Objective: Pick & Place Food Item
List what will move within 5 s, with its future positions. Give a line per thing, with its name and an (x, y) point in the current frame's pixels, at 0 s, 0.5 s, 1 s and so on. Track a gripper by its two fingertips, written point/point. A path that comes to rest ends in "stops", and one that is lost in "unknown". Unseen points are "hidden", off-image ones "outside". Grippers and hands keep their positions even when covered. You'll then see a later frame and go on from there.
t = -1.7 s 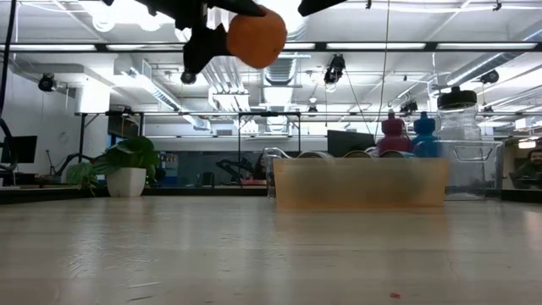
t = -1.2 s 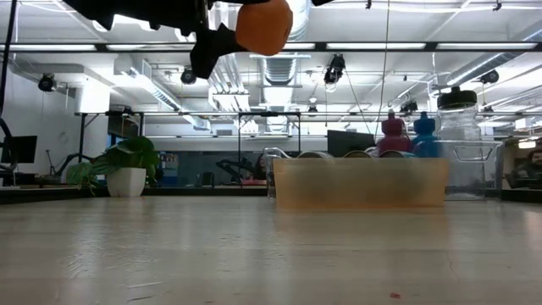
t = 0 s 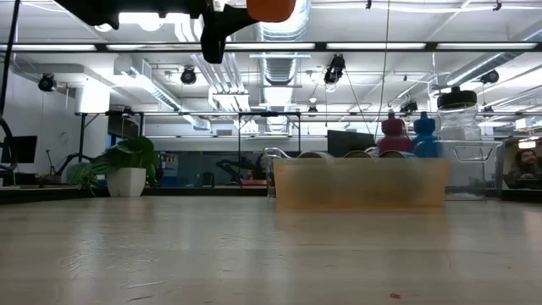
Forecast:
orange fruit: (271, 0) (278, 0) (281, 0) (291, 0) (298, 0) stops
robot's left gripper: (272, 8)/outside (276, 5)/outside outside outside outside stops

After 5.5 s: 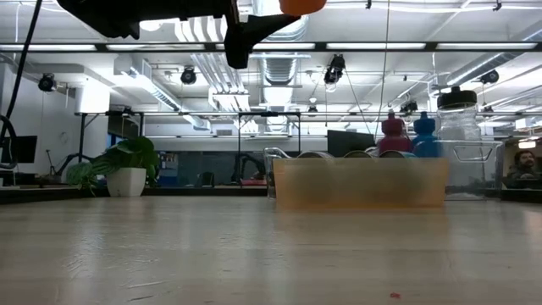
orange fruit: (302, 0) (314, 9) (327, 20) (331, 67) (338, 118) (344, 147) (342, 163) stops
robot's left gripper: (300, 14)/outside (299, 22)/outside (281, 44)/outside (268, 37)/outside (268, 33)/outside (268, 33)/outside (268, 32)/outside (223, 14)/outside outside outside outside
robot's right gripper: outside outside outside (316, 62)/(330, 65) (322, 131)/(339, 131) (326, 154)/(344, 152) (326, 153)/(347, 151) (319, 108)/(339, 107) (313, 58)/(331, 63) (313, 55)/(330, 61) (316, 65)/(331, 71)

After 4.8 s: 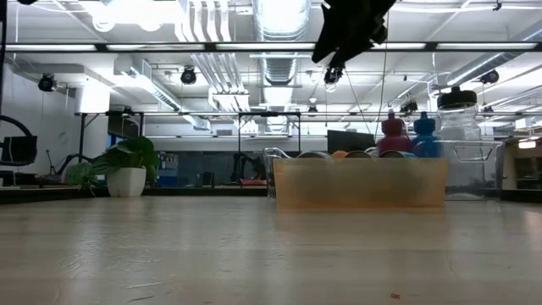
yellow water bottle: hidden hidden hidden hidden hidden hidden hidden hidden hidden (2, 38) (103, 46)
robot's right gripper: (314, 60)/(331, 66) (312, 67)/(329, 73) (310, 69)/(328, 76) (309, 70)/(327, 77) (309, 70)/(327, 77) (309, 70)/(327, 77) (309, 70)/(327, 77) (309, 70)/(327, 77) (309, 70)/(327, 76) (310, 69)/(324, 77) (332, 19)/(338, 43)

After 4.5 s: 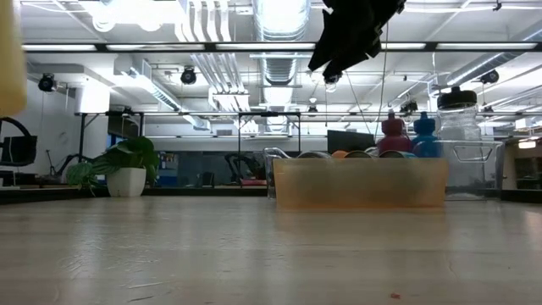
yellow water bottle: (2, 38) (103, 46) (205, 54) (248, 80) (235, 91) (252, 89) (187, 119) (124, 147) (90, 171) (110, 180) (128, 181)
robot's left gripper: outside outside outside outside outside outside outside outside outside (148, 36)/(133, 23) (75, 99)/(60, 90)
robot's right gripper: (310, 69)/(324, 77) (332, 19)/(338, 43) outside/(354, 24) outside/(363, 12) outside/(363, 11) stops

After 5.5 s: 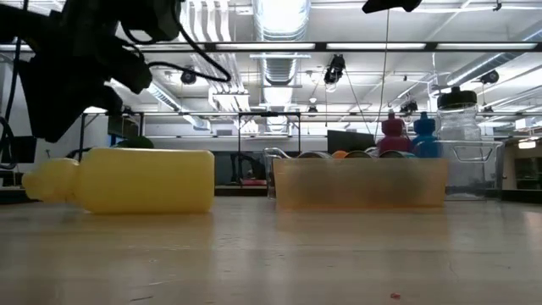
yellow water bottle: (127, 181) (115, 181) (113, 181) (116, 181) (122, 181) (129, 181) (137, 181) (145, 181) (150, 181) (155, 158) (140, 93)
robot's left gripper: (50, 142)/(38, 137) (18, 161)/(1, 155) (7, 176)/outside (14, 176)/outside (20, 177)/(1, 171) (27, 178)/(9, 173) (39, 187)/(10, 178) (62, 189)/(36, 183) (59, 187)/(49, 185) (60, 167)/(54, 165) (55, 83)/(48, 78)

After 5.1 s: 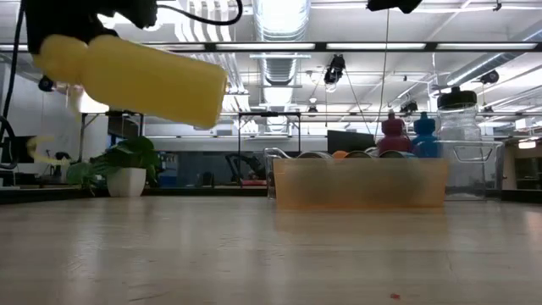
yellow water bottle: (135, 78) (110, 49) (83, 44) (0, 59) hidden hidden hidden hidden hidden hidden hidden
robot's left gripper: (44, 66)/(37, 59) (4, 12)/outside outside outside outside outside outside outside outside outside outside

